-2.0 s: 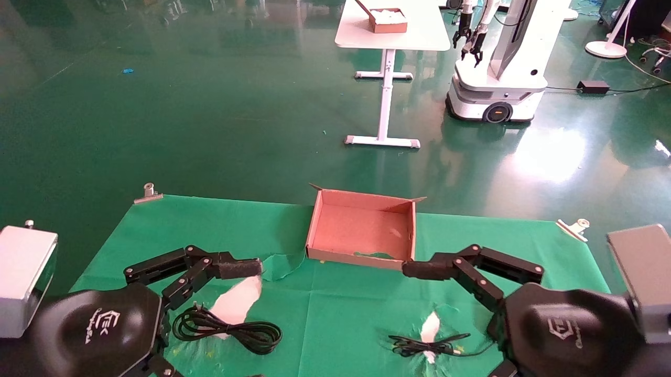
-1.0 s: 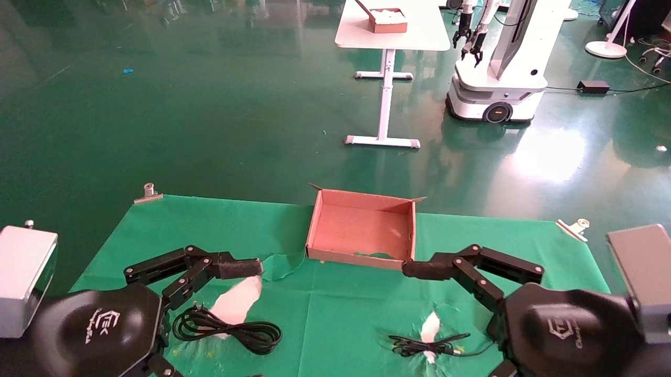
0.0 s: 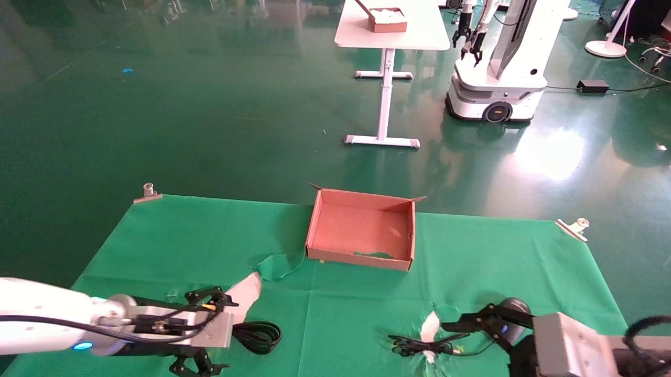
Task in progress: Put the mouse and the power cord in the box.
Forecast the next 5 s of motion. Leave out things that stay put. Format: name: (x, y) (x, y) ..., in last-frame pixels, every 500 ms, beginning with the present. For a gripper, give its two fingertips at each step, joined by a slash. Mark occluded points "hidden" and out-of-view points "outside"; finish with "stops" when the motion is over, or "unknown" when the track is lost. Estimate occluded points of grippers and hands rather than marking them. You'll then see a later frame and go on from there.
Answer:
black coiled power cord: (226, 330) (226, 330) (226, 330) (226, 330) (226, 330) (226, 330) (230, 323) (231, 316) (231, 316) (231, 316) (249, 272)
robot's left gripper: (228, 357)/(236, 310) (225, 338)/(235, 296) (226, 338)/(235, 296) (226, 338)/(235, 296) (226, 337)/(235, 296) (227, 335)/(236, 299) (231, 328)/(236, 305) (234, 321)/(236, 313) (234, 320)/(235, 314) (234, 319)/(235, 314) (252, 279)/(252, 273)
robot's right gripper: outside/(451, 329) outside/(463, 335) outside/(456, 327) (437, 351)/(435, 306) (430, 348)/(430, 305) (436, 369)/(436, 324) (438, 370)/(438, 326) (437, 368)/(437, 329) (434, 358)/(435, 334) (433, 348)/(433, 341) (450, 302)/(450, 298)

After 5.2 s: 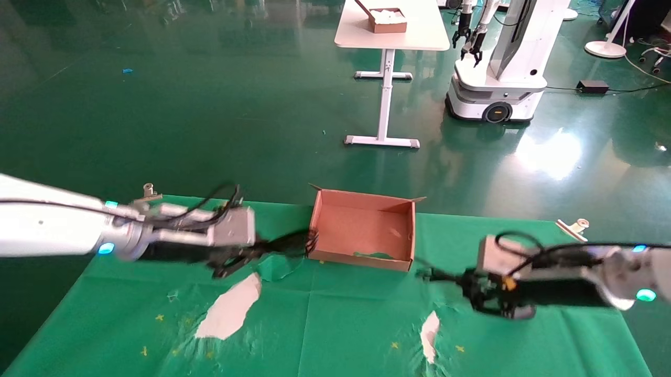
black coiled power cord: (259, 247) (338, 216) (344, 229) (349, 240) stops
black wired mouse: (515, 304) (506, 289) (503, 277) (498, 263) (434, 235) (360, 218) (362, 225) (366, 226) stops
robot's left gripper: (274, 253)/(274, 247) (344, 221)/(345, 216) (346, 224)/(348, 219) (330, 213)/(334, 202) (247, 188)/(248, 162) (235, 192)/(236, 157) (234, 193)/(234, 156) (234, 193)/(235, 156) (234, 193)/(235, 156) (244, 204)/(242, 167) (279, 236)/(268, 198)
robot's right gripper: (464, 275)/(464, 271) (527, 233)/(528, 230) (547, 228)/(548, 224) (514, 207)/(515, 204) (435, 176)/(436, 172) (365, 183)/(366, 180) (367, 199)/(368, 195) (368, 203)/(369, 193) (363, 230)/(371, 204) (362, 250)/(379, 212) (372, 272)/(391, 223)

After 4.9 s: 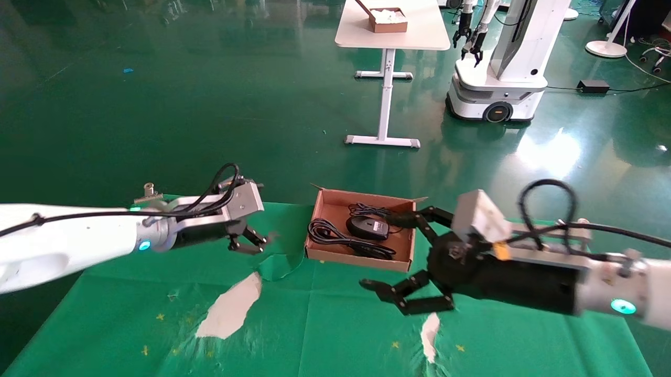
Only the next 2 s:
robot's left gripper: (275, 233)/(265, 195) (296, 251)/(279, 210) (292, 275)/(276, 224) (259, 359)/(255, 272) outside/(249, 291)
robot's right gripper: (370, 268)/(389, 221) (395, 324)/(406, 251) (409, 361)/(415, 270) stops

